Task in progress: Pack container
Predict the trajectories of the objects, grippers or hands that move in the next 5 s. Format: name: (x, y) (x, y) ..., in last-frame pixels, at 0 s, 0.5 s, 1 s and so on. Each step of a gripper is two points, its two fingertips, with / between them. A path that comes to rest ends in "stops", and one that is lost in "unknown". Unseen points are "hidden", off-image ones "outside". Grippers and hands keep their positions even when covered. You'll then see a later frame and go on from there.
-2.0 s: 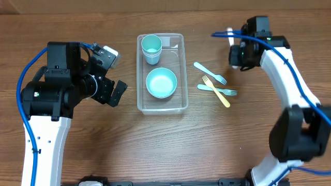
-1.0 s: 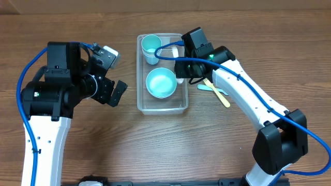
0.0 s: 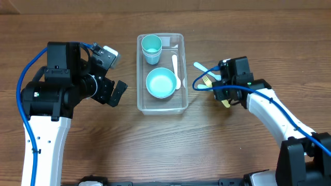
yellow plastic fork: (216, 91) (216, 92) (214, 93) (196, 78) (178, 63) (174, 70) (174, 79) stops
light blue plastic fork: (210, 73) (210, 73) (210, 73) hidden hidden hidden (210, 73) (210, 73) (208, 72) (196, 63) (184, 55)
robot's right gripper: (213, 89)/(226, 87) (210, 97)/(220, 94) (212, 94)/(214, 94) (205, 64)/(207, 63) (174, 66)/(176, 66) (184, 57)/(201, 53) (215, 70)/(232, 65) (214, 82)/(227, 77) (212, 82)/(224, 77) (217, 79)/(221, 77) (213, 48)/(217, 49)

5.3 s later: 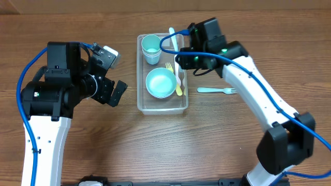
light blue plastic fork: (176, 50) (173, 67) stops
light teal plastic fork: (217, 90) (217, 90) (217, 90) (217, 90) (217, 90) (218, 87) (217, 77) (201, 43) (187, 60) (179, 71) (179, 72)
robot's right gripper: (177, 61)/(182, 61) (184, 65)/(196, 67) (220, 71)/(233, 92) (221, 73)/(221, 95) (222, 77)/(222, 94) (219, 86)/(219, 89) (224, 75)/(224, 75) (187, 48)/(187, 48) (175, 66)/(175, 66) (173, 66)/(192, 65) (185, 68)/(213, 65)

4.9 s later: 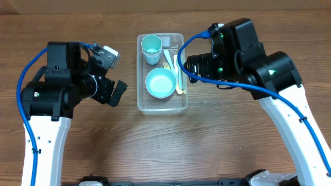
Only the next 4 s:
robot's left gripper: (100, 72)/(126, 87) (100, 72)/(127, 86) (100, 72)/(127, 86) (100, 72)/(127, 86) (98, 68)/(125, 83) (97, 109)/(125, 116) (105, 113)/(129, 118) stops
robot's right gripper: (185, 67)/(213, 64) (215, 90)/(245, 85) (217, 125)/(241, 120) (214, 127)/(238, 122) stops

